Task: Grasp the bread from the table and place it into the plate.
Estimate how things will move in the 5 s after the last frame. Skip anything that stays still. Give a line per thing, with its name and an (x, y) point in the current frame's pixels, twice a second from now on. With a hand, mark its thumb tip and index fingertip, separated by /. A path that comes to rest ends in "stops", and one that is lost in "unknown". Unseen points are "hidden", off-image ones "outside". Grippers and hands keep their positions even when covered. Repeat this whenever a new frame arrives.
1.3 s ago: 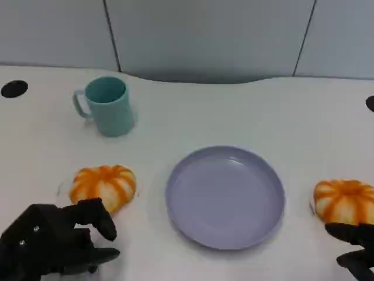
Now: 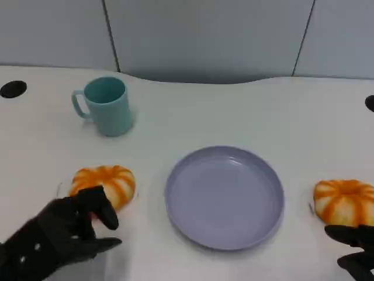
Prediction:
orange striped bread roll: (103, 189) (103, 189) (103, 189) (103, 189) (103, 189) (104, 189) (106, 185) (110, 178) (115, 170) (135, 138) (192, 137)
left black robot hand: (121, 241)/(115, 228) (113, 241)/(117, 204) (106, 240)/(120, 180) (99, 237)/(121, 160) (99, 229)/(119, 163) (99, 225)/(116, 167) (103, 218)/(116, 166) (108, 210)/(116, 162) (113, 201)/(116, 158) (135, 169)/(135, 126) (186, 168)/(192, 122)
right black robot hand: (338, 261)/(325, 229) (332, 260)/(319, 227) (326, 259)/(313, 226) (322, 258)/(308, 225) (321, 259)/(308, 224) (322, 259)/(308, 224) (322, 256)/(308, 222) (322, 253)/(308, 220) (322, 250)/(307, 218) (319, 243)/(305, 213) (316, 242)/(302, 211)

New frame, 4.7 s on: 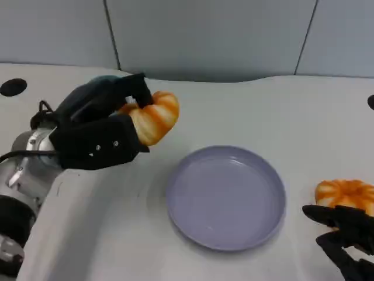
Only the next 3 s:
orange striped bread roll: (147, 119) (222, 149) (223, 196) (207, 209) stops
left black robot hand: (148, 150)/(147, 106) (212, 180)/(223, 132) (203, 220)/(229, 181) (188, 226)/(241, 176) (185, 213)/(236, 157) (154, 185)/(195, 118) (130, 195)/(153, 138)
right black robot hand: (317, 239)/(303, 209) (316, 243)/(302, 212) (310, 249)/(296, 219) (310, 251)/(296, 220) (311, 252)/(296, 221) (311, 251)/(297, 220) (313, 250)/(300, 219)

